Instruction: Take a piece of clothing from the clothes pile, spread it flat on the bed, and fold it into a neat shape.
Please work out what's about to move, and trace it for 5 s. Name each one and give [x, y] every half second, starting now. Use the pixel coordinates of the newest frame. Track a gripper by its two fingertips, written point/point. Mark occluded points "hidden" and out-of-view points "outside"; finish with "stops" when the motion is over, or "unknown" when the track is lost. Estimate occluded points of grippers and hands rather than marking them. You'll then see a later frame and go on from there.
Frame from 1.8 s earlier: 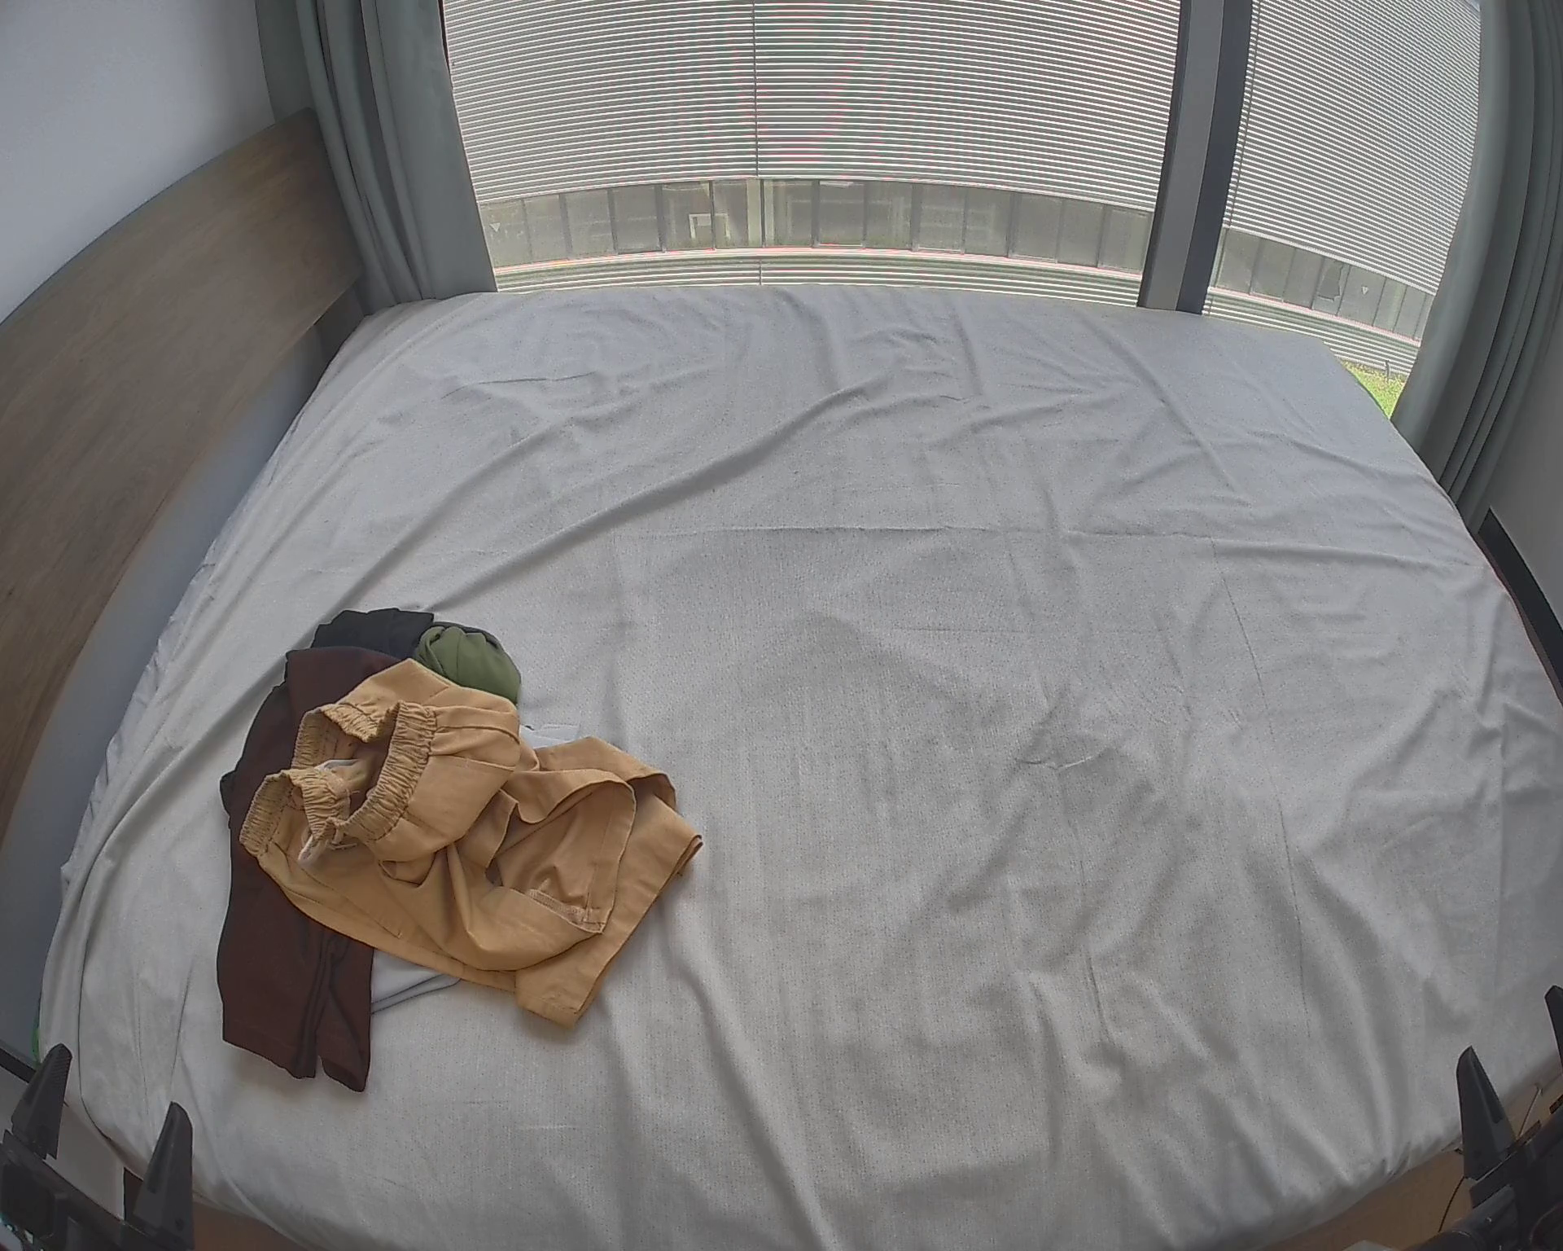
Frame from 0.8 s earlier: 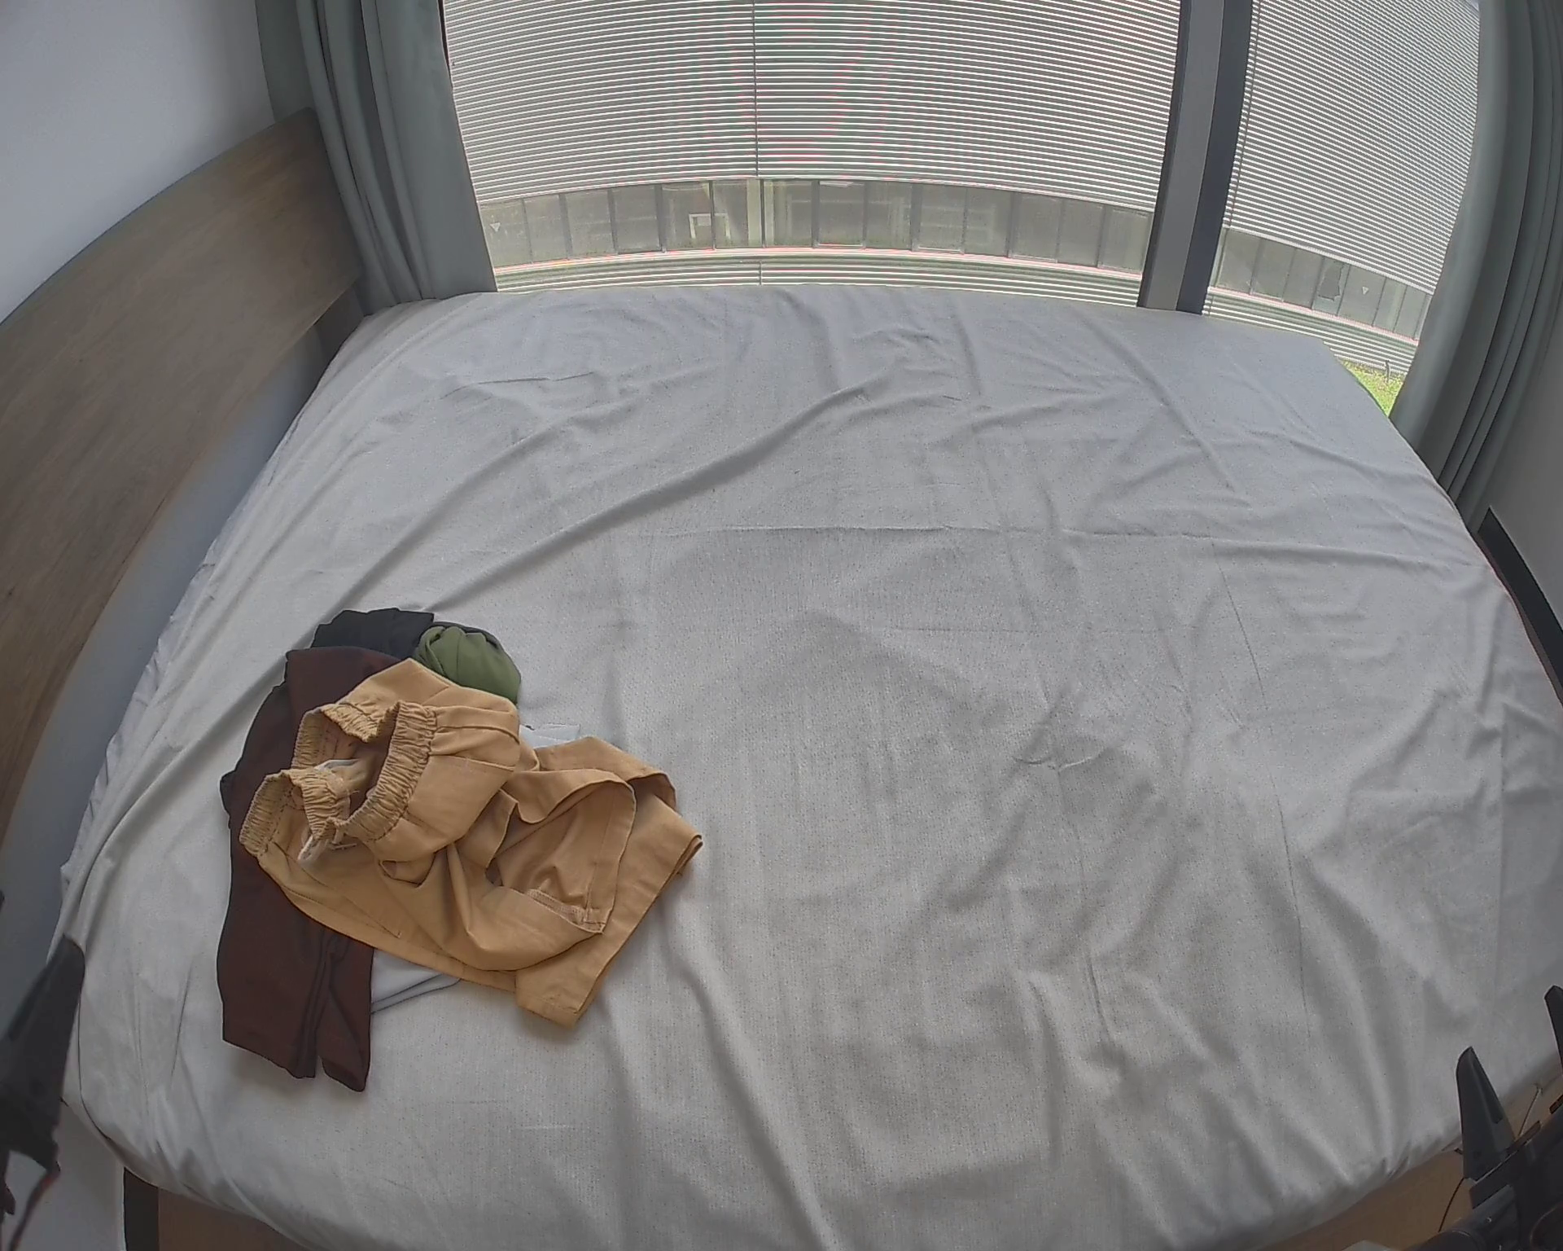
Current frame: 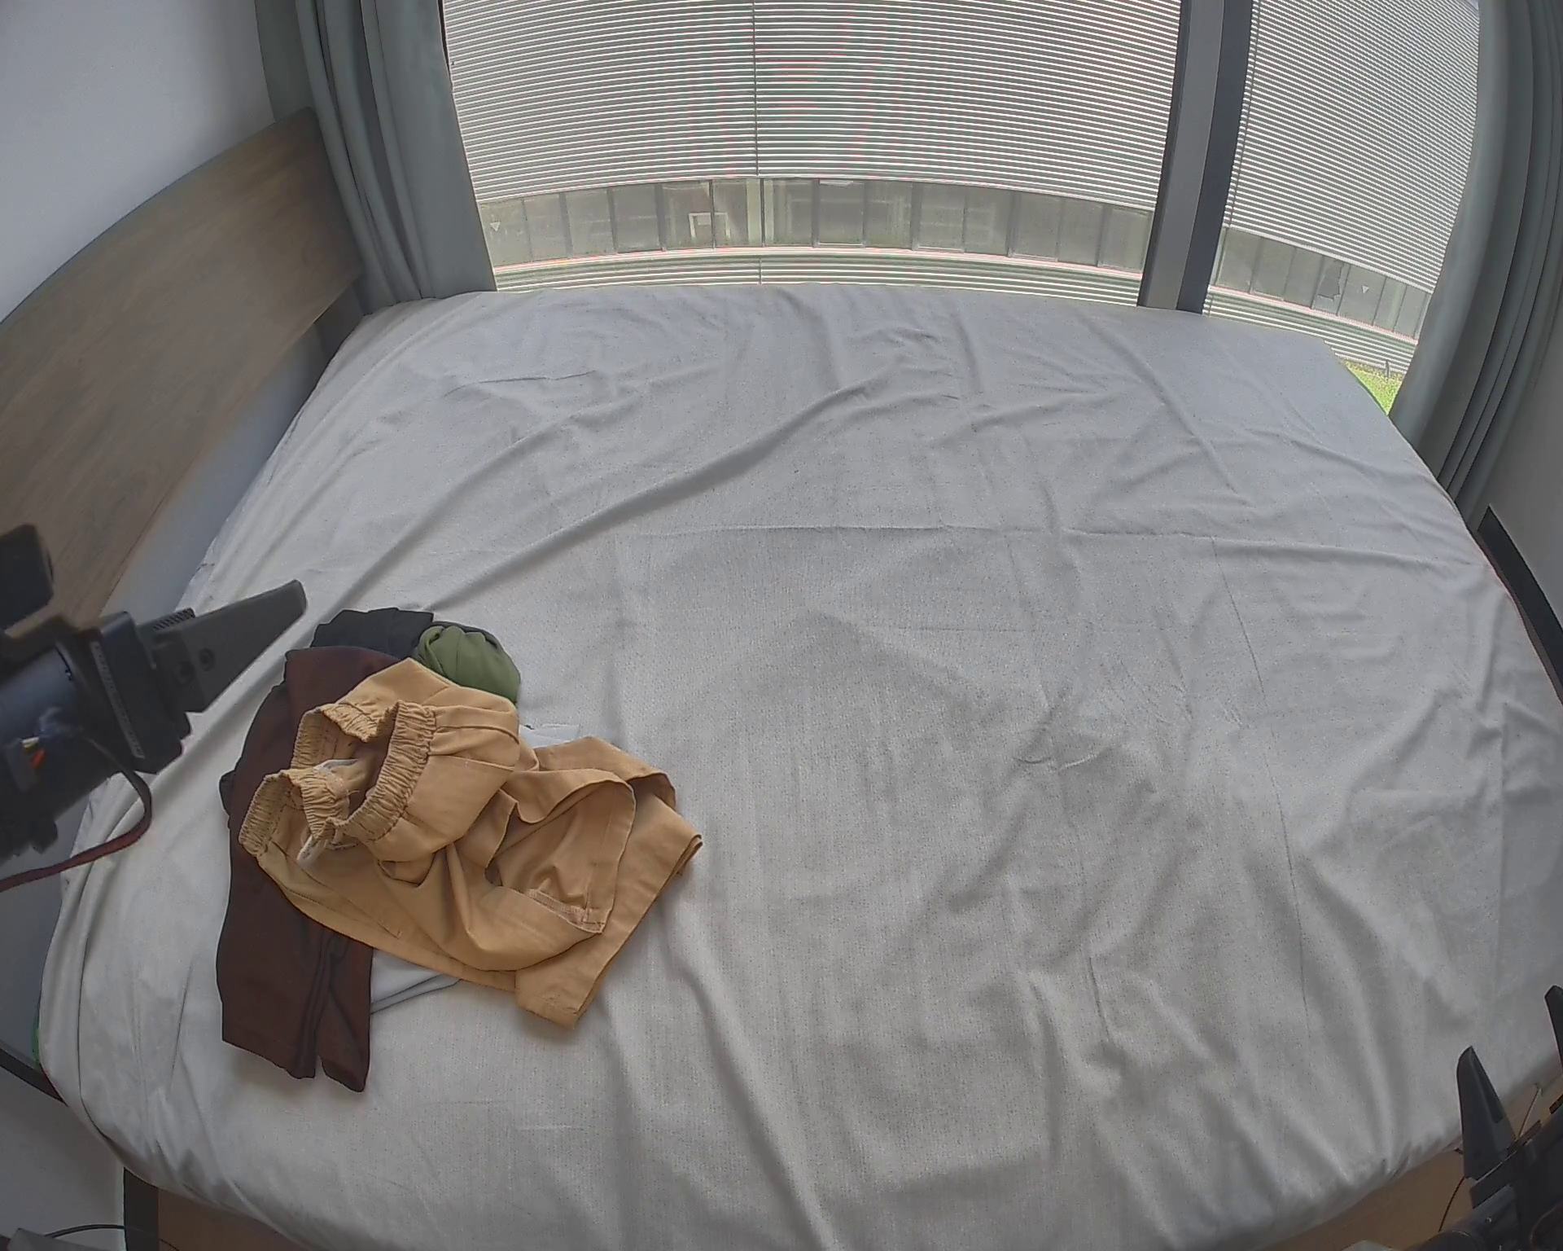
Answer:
tan drawstring shorts: [474, 838] [474, 838] [474, 838] [474, 838] [474, 838] [474, 838] [476, 836] [479, 833] [488, 822] [496, 811] [586, 754]
robot's left gripper: [187, 608]/[288, 586] [242, 692]/[340, 674] [279, 706]/[373, 688] [316, 715]/[407, 697] [349, 742]/[438, 726] [389, 748]/[477, 731] [440, 743]/[496, 730] [468, 738]/[473, 736] [466, 631]/[470, 628] [501, 589]/[506, 587] [570, 496]/[574, 493]

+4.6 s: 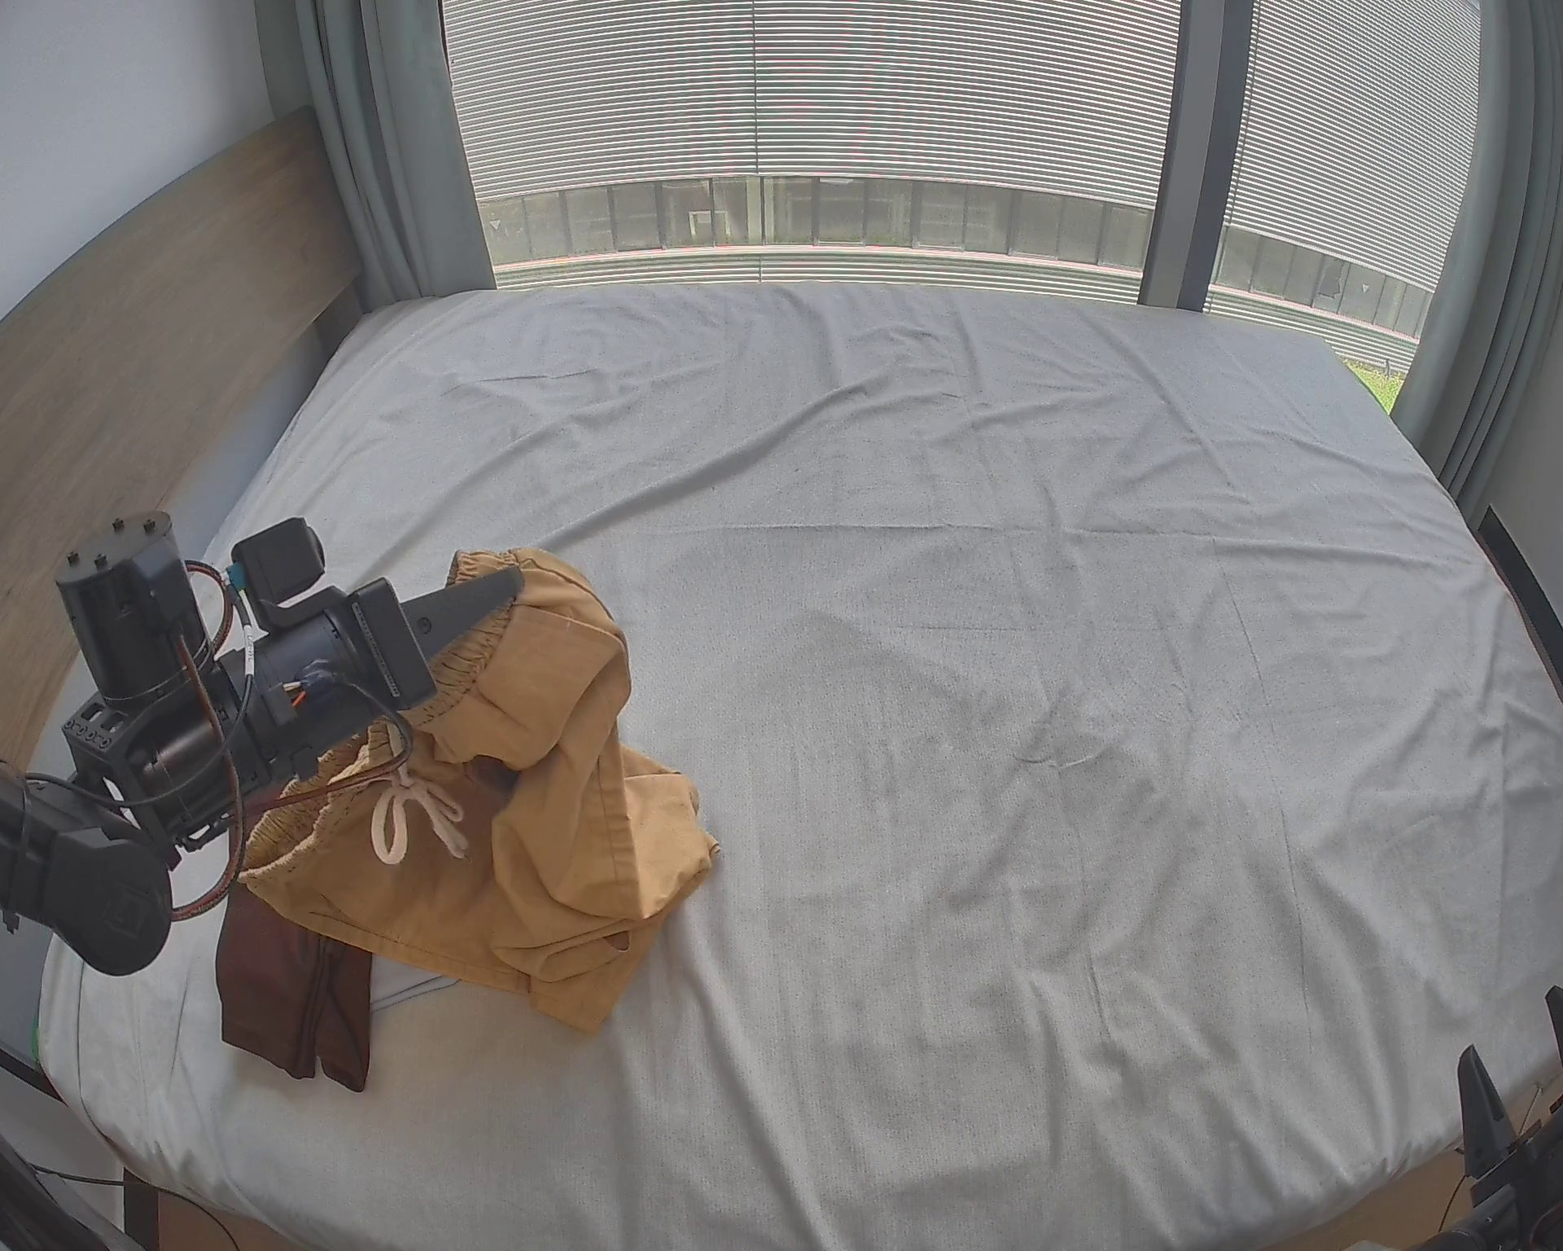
tan drawstring shorts: [498, 809] [608, 741] [689, 697] [751, 669] [797, 649] [778, 654] [792, 629] [843, 598] [878, 587] [793, 640] [790, 637]
robot's left gripper: [509, 576]/[513, 575] [590, 470]/[595, 468] [694, 352]/[699, 347] [760, 291]/[764, 285] [797, 240]/[801, 233] [769, 265]/[774, 259] [776, 228]/[781, 221] [840, 97]/[843, 87] [825, 147]/[828, 138] [794, 283]/[798, 276] [773, 281]/[777, 274]

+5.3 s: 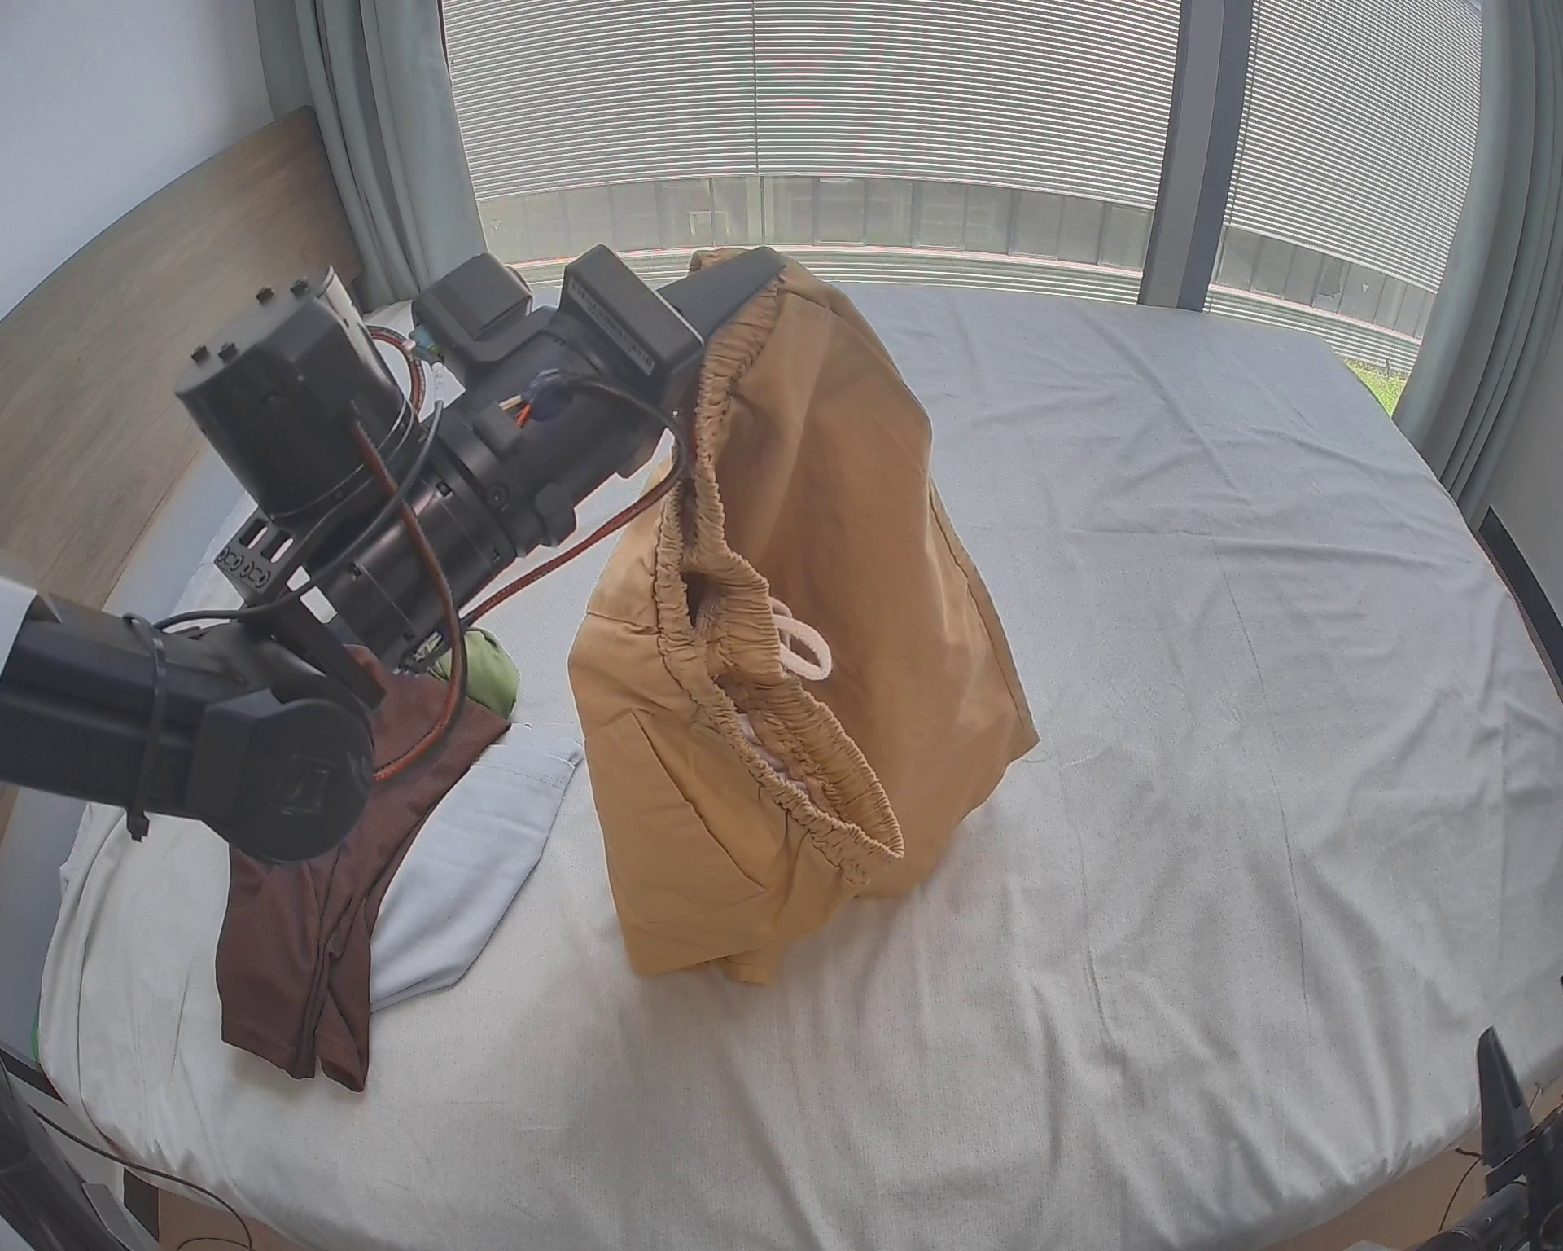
tan drawstring shorts: [789, 635] [786, 621] [774, 601] [769, 596] [765, 592] [762, 591] [762, 595] [760, 592] [756, 589] [760, 591] [777, 595]
robot's left gripper: [765, 262]/[769, 255] [741, 230]/[744, 223] [718, 206]/[722, 199] [705, 196]/[708, 189] [697, 197]/[700, 190] [699, 200]/[702, 193] [702, 207]/[705, 200] [701, 208]/[704, 201] [699, 203]/[703, 196] [698, 202]/[701, 196] [688, 210]/[691, 204]
robot's right gripper: [1490, 1027]/outside outside [1366, 723]/[1407, 711] [1093, 764]/[1180, 759] [940, 824]/[1037, 820] [848, 852]/[947, 851] [781, 868]/[878, 875] [734, 873]/[831, 884] [701, 864]/[801, 881] [712, 876]/[792, 892] [781, 889]/[787, 890]

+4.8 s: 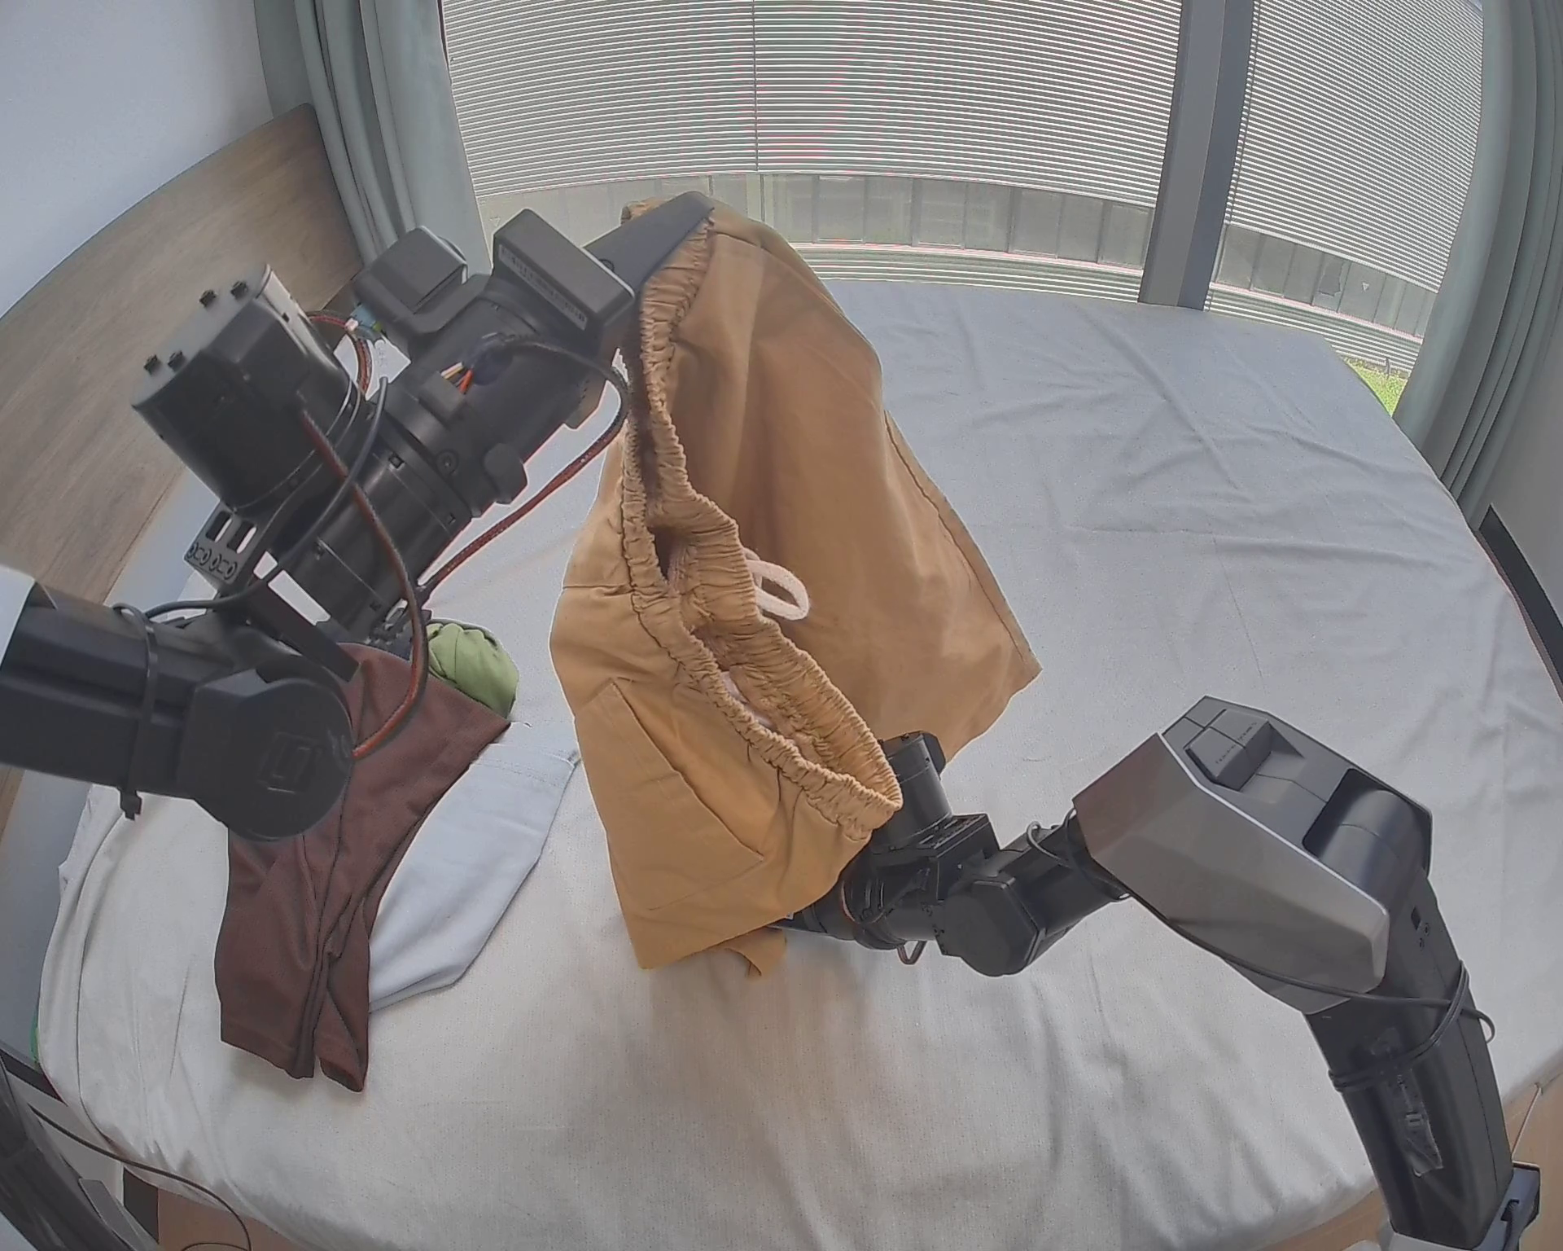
tan drawstring shorts: [769, 594] [789, 596] [847, 601] [862, 638] [838, 677] [817, 683] [795, 690] stops
robot's left gripper: [693, 207]/[697, 200] [682, 201]/[685, 194] [693, 203]/[696, 196] [717, 267]/[720, 261] [713, 310]/[716, 304] [697, 314]/[700, 309] [663, 318]/[666, 313] [664, 320]/[667, 315] [675, 324]/[679, 319] stops
robot's right gripper: [763, 891]/[768, 892] [844, 875]/[850, 876] [959, 862]/[965, 862] [991, 885]/[997, 884] [969, 925]/[1000, 921] [956, 913]/[1057, 905] [966, 838]/[1059, 841] [953, 764]/[1039, 783] [956, 707]/[1034, 733] [945, 812]/[1025, 836] [947, 848]/[955, 852]

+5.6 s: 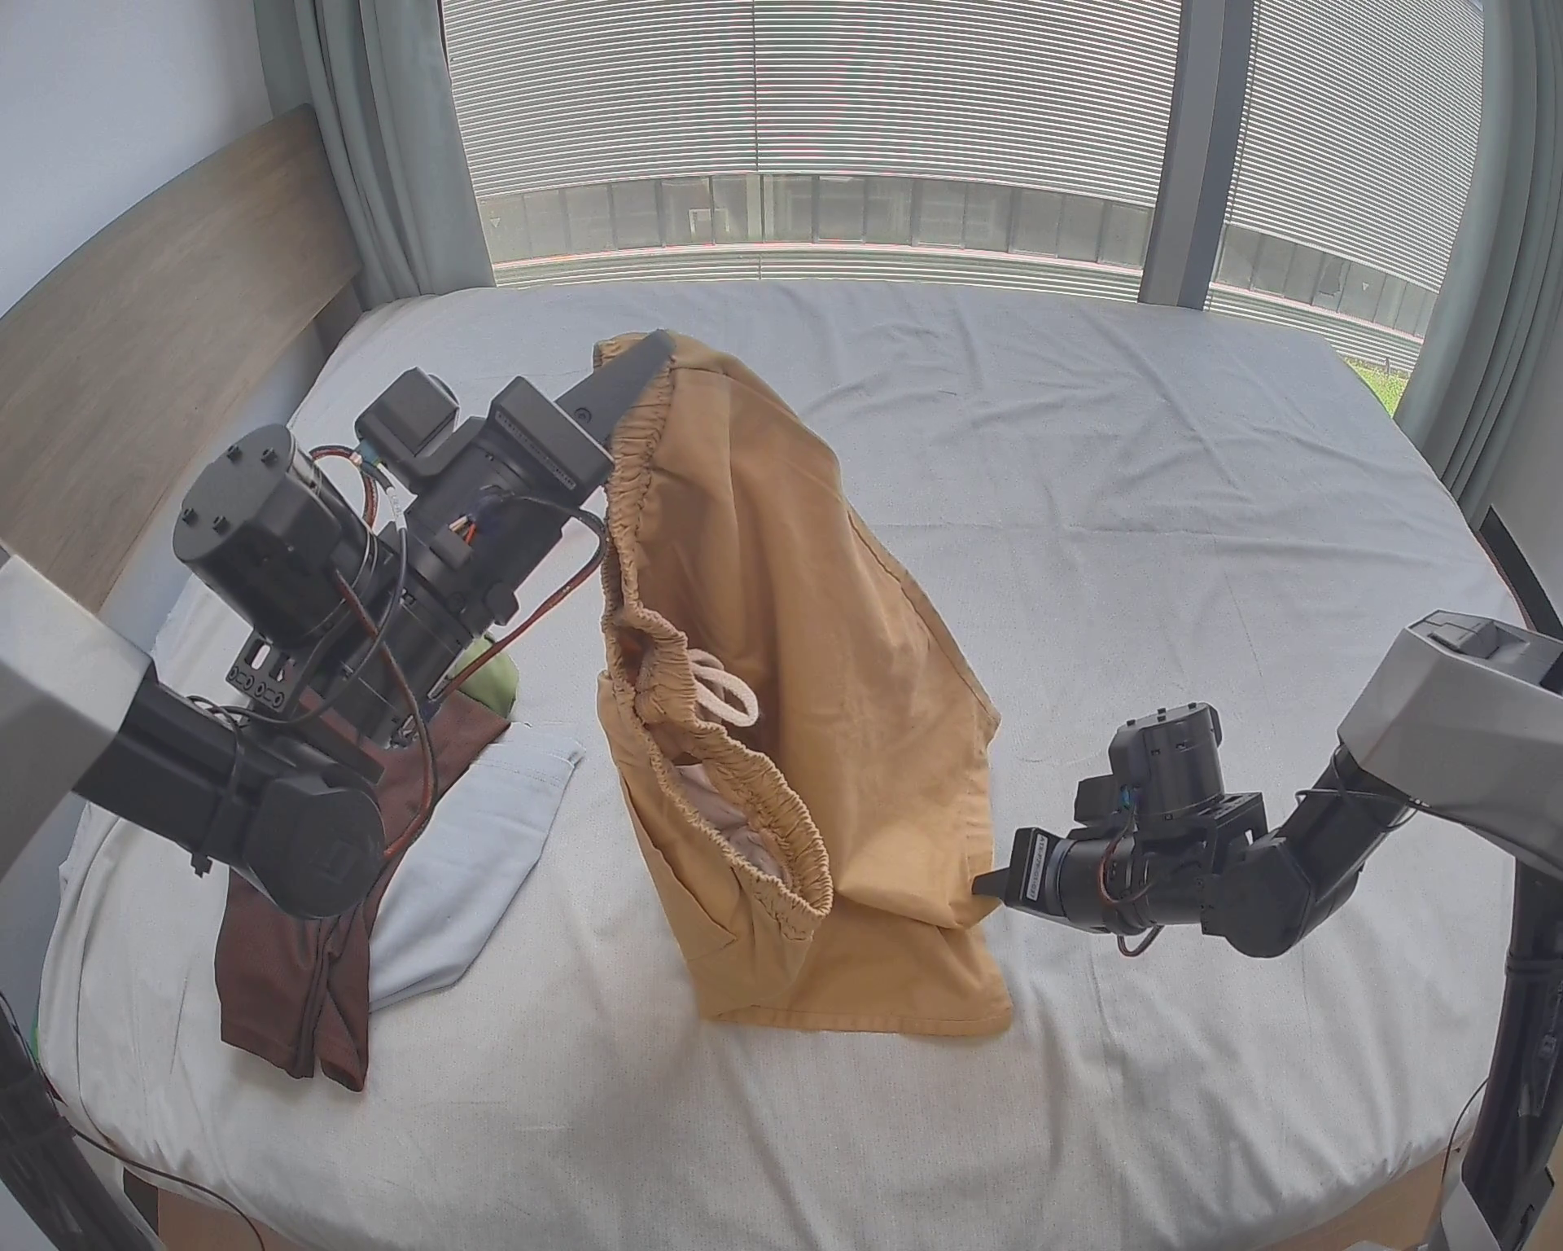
tan drawstring shorts: [791, 706] [785, 718] [779, 731] [779, 731] [779, 735] stops
robot's left gripper: [657, 343]/[661, 339] [644, 378]/[647, 374] [653, 384]/[656, 380] [659, 388]/[662, 384] [655, 393]/[659, 389] [658, 407]/[662, 403] stops
robot's right gripper: [976, 874]/[979, 875] [977, 933]/[982, 934] [967, 771]/[1043, 801] [936, 748]/[1007, 777] [905, 748]/[968, 780] [917, 743]/[976, 774] [921, 732]/[975, 766] [912, 743]/[962, 781] [923, 710]/[964, 752] [946, 689]/[983, 734] [919, 707]/[957, 748]

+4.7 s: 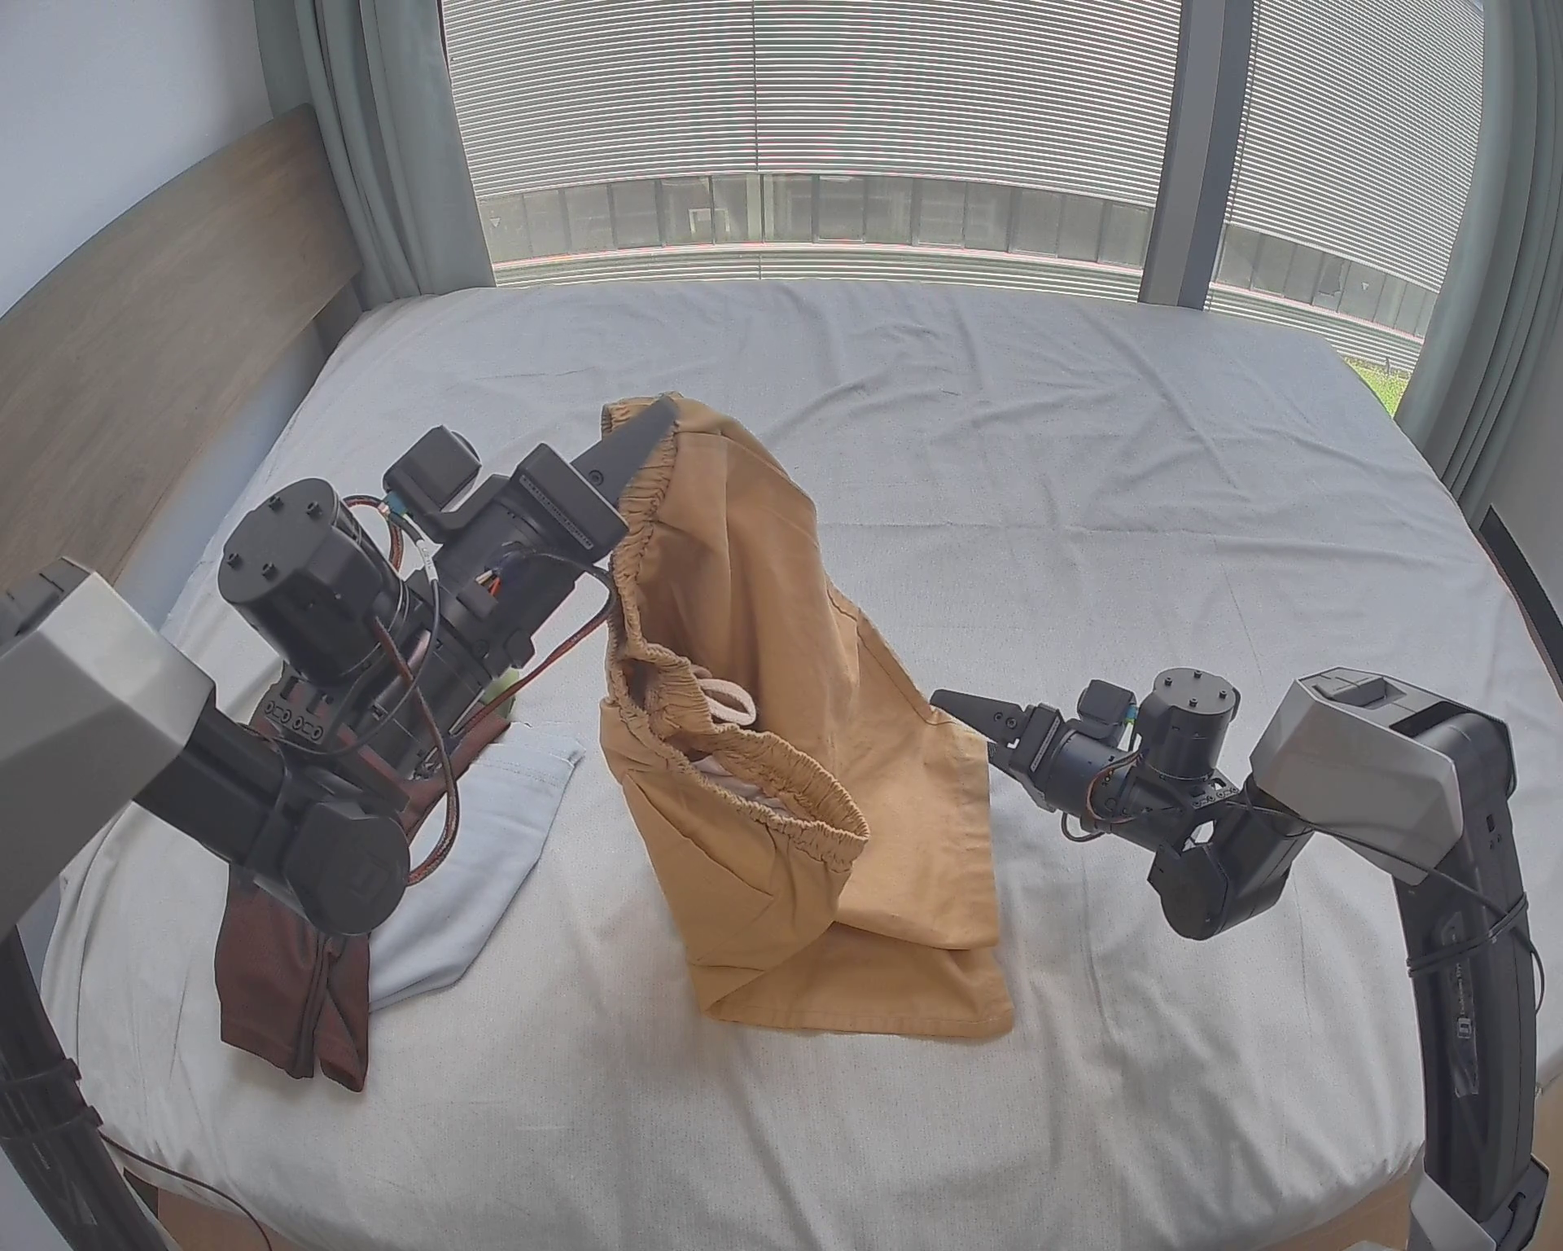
robot's left gripper: [662, 409]/[666, 405] [668, 409]/[671, 406] [667, 411]/[671, 407] [659, 415]/[663, 411] [599, 410]/[601, 406] [560, 443]/[562, 440] [530, 483]/[532, 480] [517, 523]/[519, 521] [480, 527]/[482, 525] [435, 538]/[437, 536] [458, 582]/[461, 581]
robot's right gripper: [939, 692]/[976, 736] [908, 706]/[946, 745] [922, 707]/[927, 712] [950, 694]/[952, 696] [1000, 638]/[1001, 640] [1033, 600]/[1035, 602] [1046, 585]/[1048, 587] [1068, 552]/[1069, 554] [1092, 522]/[1094, 524] [1080, 505]/[1082, 507] [1092, 488]/[1093, 490]

